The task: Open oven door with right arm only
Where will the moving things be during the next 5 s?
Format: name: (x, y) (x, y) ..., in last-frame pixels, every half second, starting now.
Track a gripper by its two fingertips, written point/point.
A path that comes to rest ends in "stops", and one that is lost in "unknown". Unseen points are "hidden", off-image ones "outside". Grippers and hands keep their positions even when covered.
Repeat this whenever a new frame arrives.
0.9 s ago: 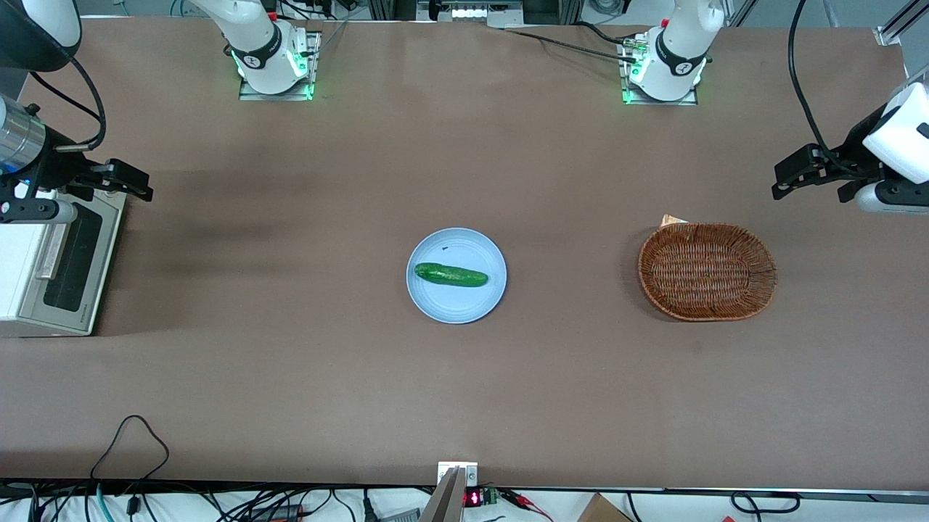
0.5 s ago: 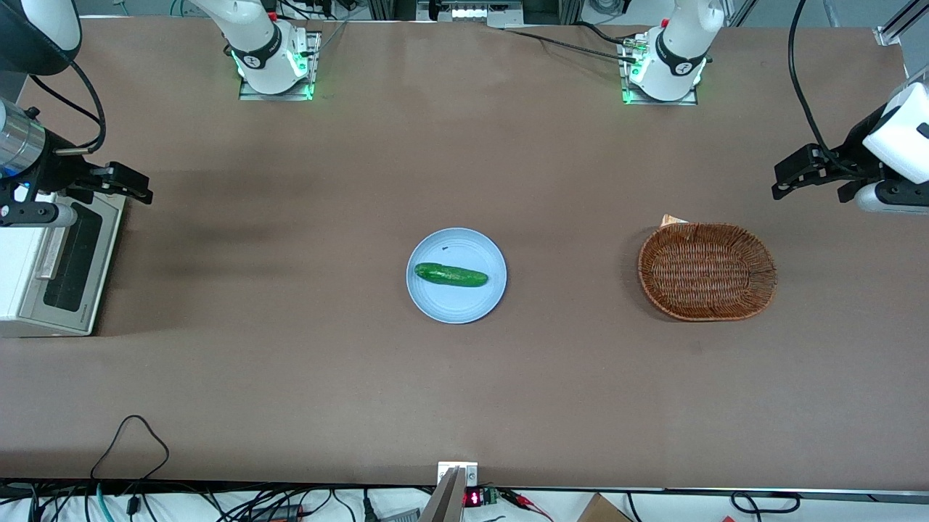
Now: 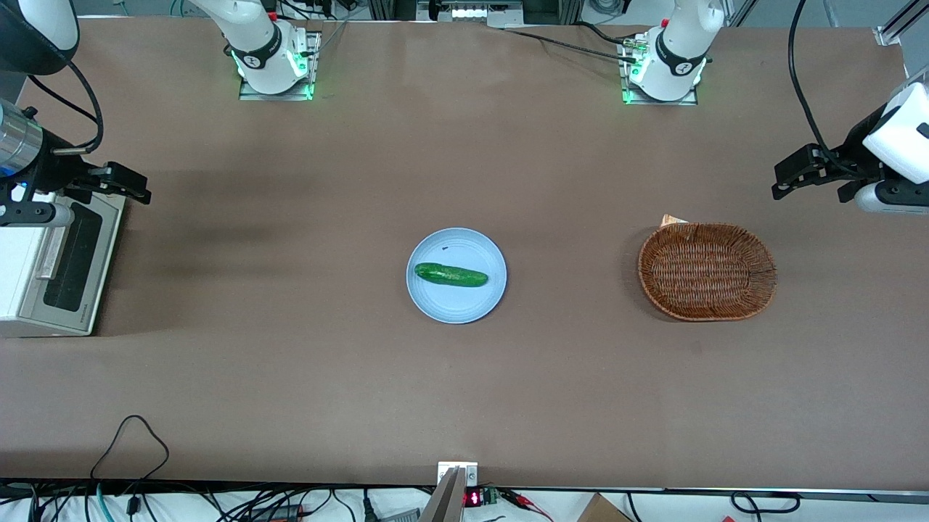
left gripper: (148, 203)/(149, 193) (141, 204)/(142, 194) (138, 197)/(139, 188) (135, 190)/(136, 181) (116, 193)/(118, 184) (77, 238)/(77, 229) (61, 257)/(52, 254) (61, 255)/(49, 252) (58, 253)/(48, 250) (57, 252)/(48, 249) (66, 251)/(57, 248)

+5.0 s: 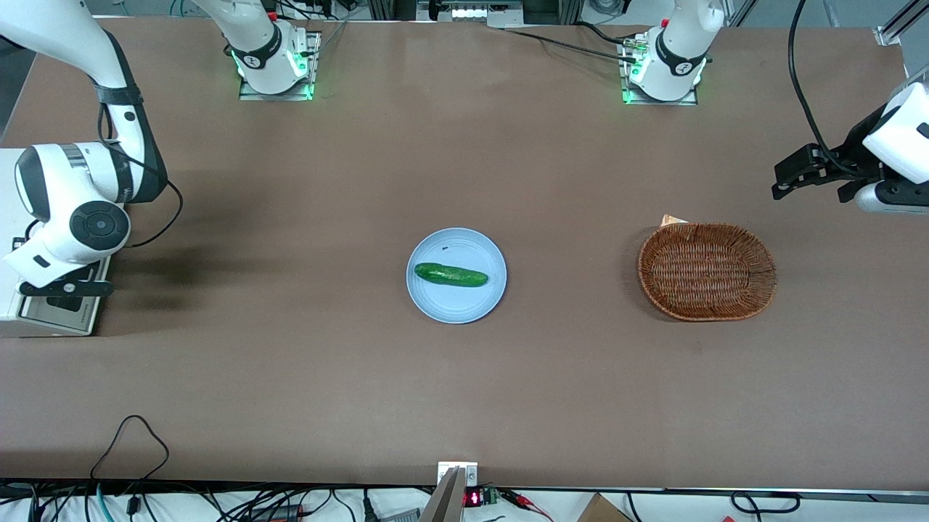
oven door with glass window: (74, 257) (86, 257) (97, 257) (113, 259) (128, 263) (135, 267) stops
left gripper: (64, 251)/(55, 248) (84, 250)/(75, 247) (104, 250)/(96, 247) (134, 254)/(125, 250) (157, 262)/(149, 258) (169, 269)/(162, 264) (176, 272)/(169, 268) (184, 267)/(177, 263) (180, 232)/(174, 225) (172, 173)/(173, 164) (184, 179)/(186, 169)

